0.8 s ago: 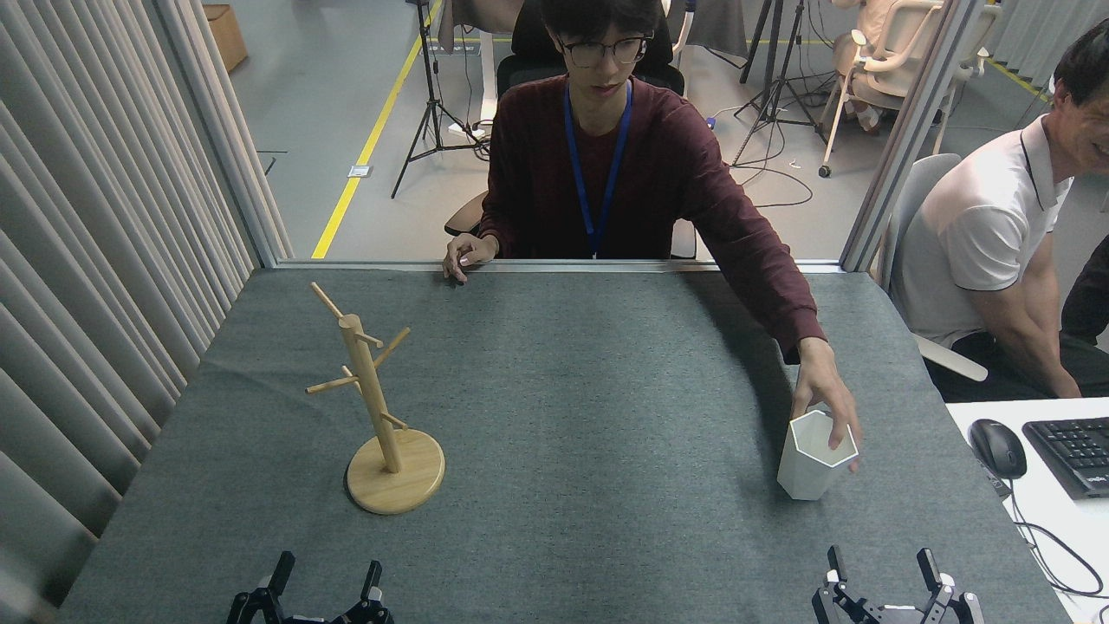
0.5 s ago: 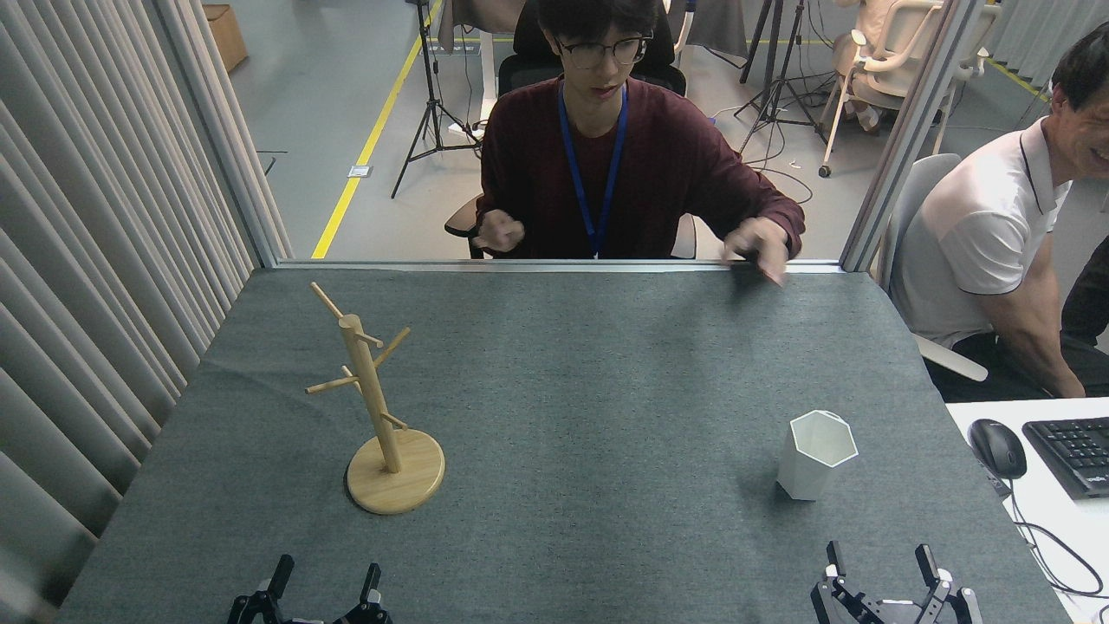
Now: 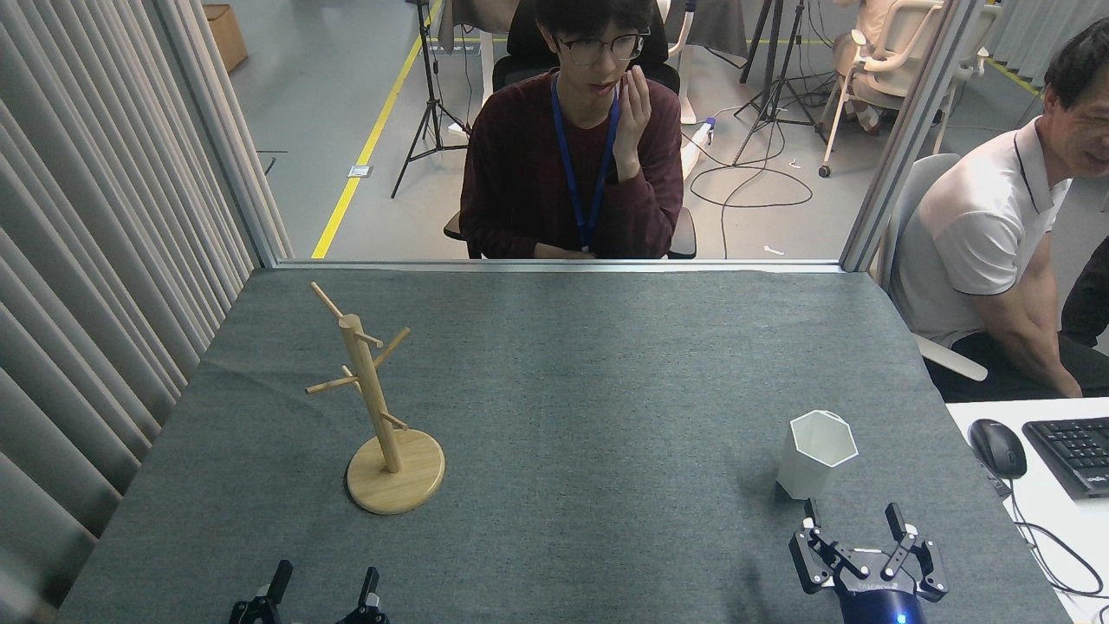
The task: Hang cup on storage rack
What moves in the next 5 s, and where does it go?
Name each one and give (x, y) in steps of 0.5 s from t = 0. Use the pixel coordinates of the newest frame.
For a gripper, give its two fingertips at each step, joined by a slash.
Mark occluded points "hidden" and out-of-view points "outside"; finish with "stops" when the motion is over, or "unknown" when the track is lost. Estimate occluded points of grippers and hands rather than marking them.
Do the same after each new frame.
white hexagonal cup: (816, 454) (816, 454) (816, 454) (816, 454) (814, 449) (750, 434) (640, 458) (558, 491) (523, 516) (506, 529) (497, 526)
robot's left gripper: (291, 561)/(371, 565) (291, 566)/(371, 570) (290, 565)/(370, 570) (289, 565)/(368, 569) (290, 559)/(369, 564) (394, 527)/(468, 551) (461, 529)/(533, 560) (478, 520)/(550, 553) (478, 513)/(550, 545) (481, 504)/(541, 529) (489, 498)/(533, 517)
robot's right gripper: (884, 501)/(809, 499) (857, 471)/(788, 469) (858, 455)/(789, 453) (859, 447)/(792, 444) (832, 445)/(790, 444) (765, 411)/(721, 419) (668, 450)/(619, 464) (554, 482)/(504, 507) (545, 509)/(494, 536) (519, 527)/(470, 557) (536, 527)/(458, 575)

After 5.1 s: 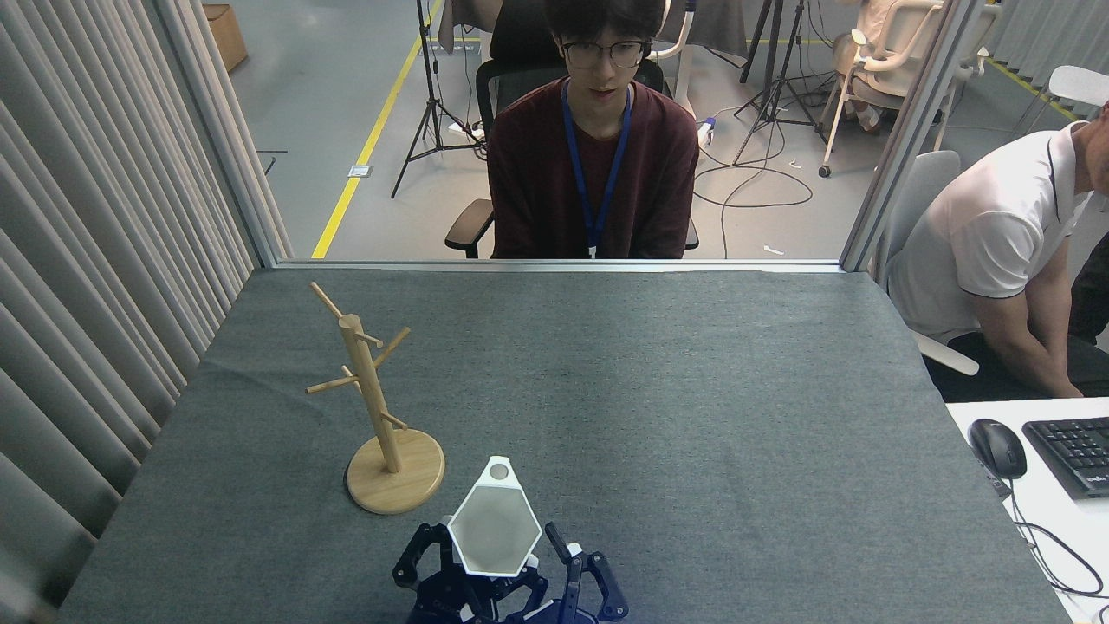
white hexagonal cup: (496, 523) (494, 519) (489, 515) (334, 472) (285, 424) (303, 430) (333, 420) (329, 424) (338, 423) (347, 424) (348, 425)
robot's left gripper: (488, 497)/(532, 515) (488, 494)/(533, 513) (482, 493)/(526, 510) (311, 468)/(357, 469) (248, 416)/(295, 415) (260, 419)/(305, 421) (274, 418)/(349, 422) (282, 423)/(357, 428) (275, 442)/(351, 448) (270, 483)/(352, 489) (309, 513)/(386, 517)
robot's right gripper: (537, 526)/(459, 573) (536, 503)/(450, 555) (722, 449)/(639, 450) (782, 520)/(703, 519) (782, 523)/(703, 522) (781, 518)/(703, 517) (781, 517)/(703, 516) (781, 517)/(703, 515) (782, 515)/(703, 514) (784, 517)/(705, 516) (798, 526)/(718, 525)

